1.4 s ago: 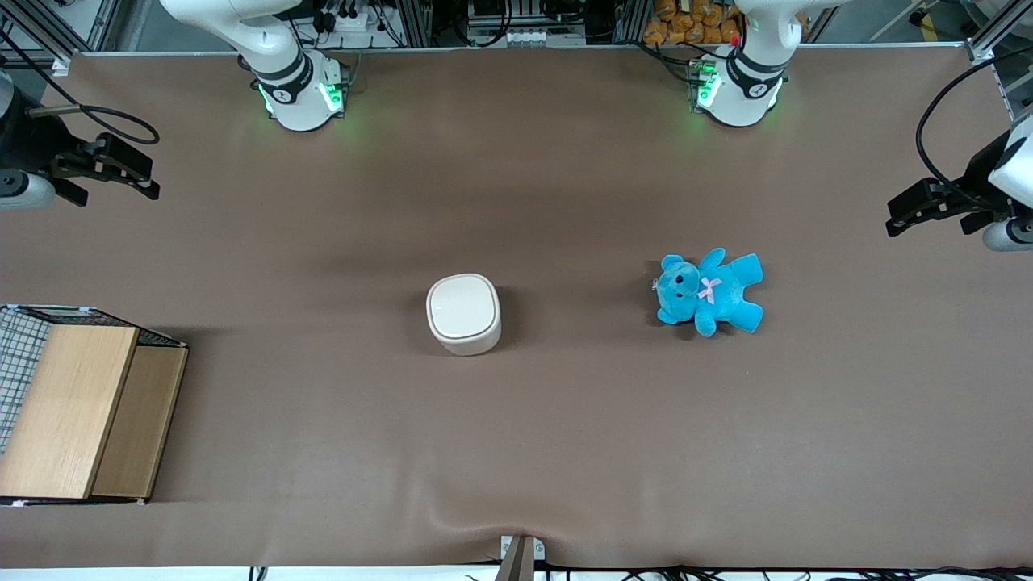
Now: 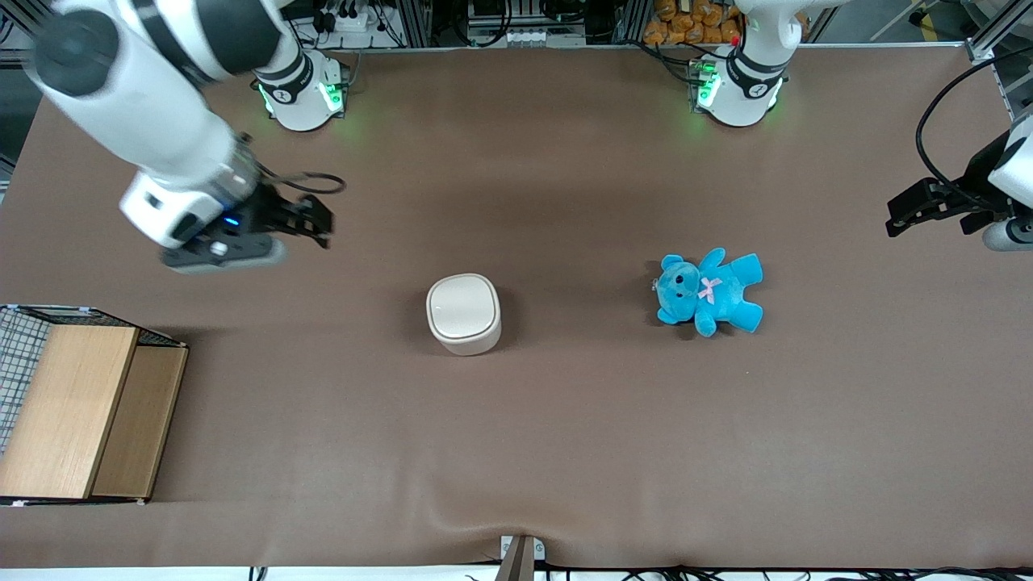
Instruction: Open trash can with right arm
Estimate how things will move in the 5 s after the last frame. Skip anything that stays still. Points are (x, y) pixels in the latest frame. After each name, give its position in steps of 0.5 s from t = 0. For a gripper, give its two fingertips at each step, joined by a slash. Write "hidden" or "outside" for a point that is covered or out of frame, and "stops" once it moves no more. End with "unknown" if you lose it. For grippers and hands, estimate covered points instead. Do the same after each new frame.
left gripper: (328, 245)/(329, 236) (380, 271)/(380, 263) (431, 297)/(432, 291) (447, 302)/(447, 295) (460, 303)/(460, 297) (466, 302)/(466, 295) (467, 302)/(467, 295) (427, 293)/(428, 286) (369, 281)/(371, 272) (279, 259)/(281, 249) (153, 227)/(154, 219)

